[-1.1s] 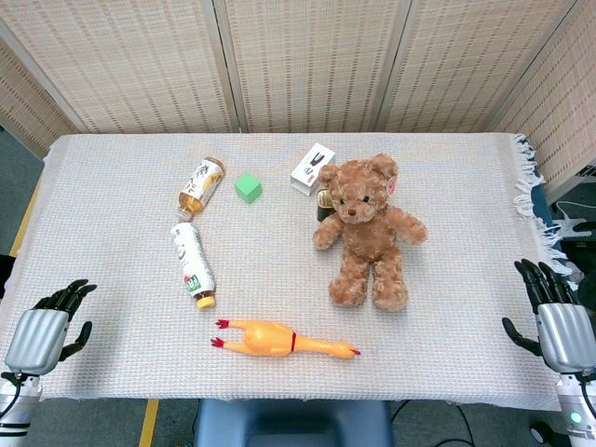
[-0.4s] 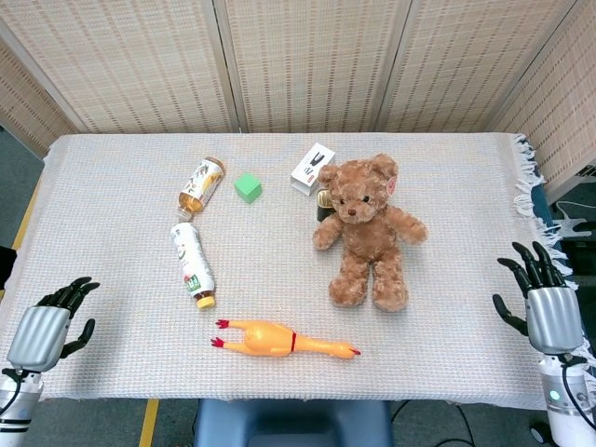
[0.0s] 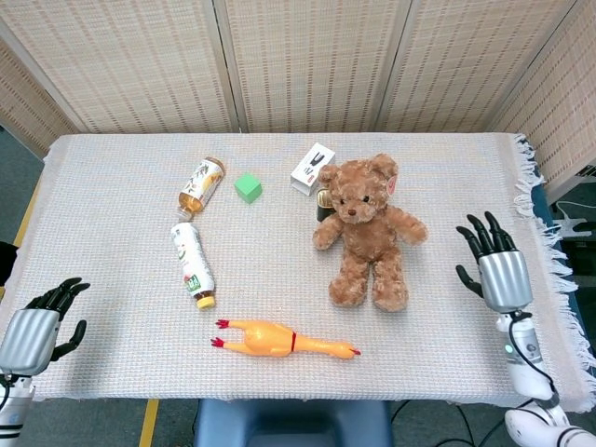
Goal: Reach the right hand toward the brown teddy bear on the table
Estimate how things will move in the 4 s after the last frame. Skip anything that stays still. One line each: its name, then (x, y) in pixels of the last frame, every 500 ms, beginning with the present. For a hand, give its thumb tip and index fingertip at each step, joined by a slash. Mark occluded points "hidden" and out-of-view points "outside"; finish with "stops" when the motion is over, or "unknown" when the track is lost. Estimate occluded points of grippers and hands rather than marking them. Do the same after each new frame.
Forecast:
left robot hand: (83, 321)/(89, 284) (87, 324)/(93, 287) (90, 325)/(98, 291) stops
right robot hand: (458, 266)/(457, 228) (431, 255)/(427, 220) (419, 249)/(415, 218) (416, 246)/(413, 221) (418, 243)/(416, 222) (420, 242)/(420, 223) (418, 244)/(419, 226) (418, 243)/(420, 226) (424, 250)/(426, 219)

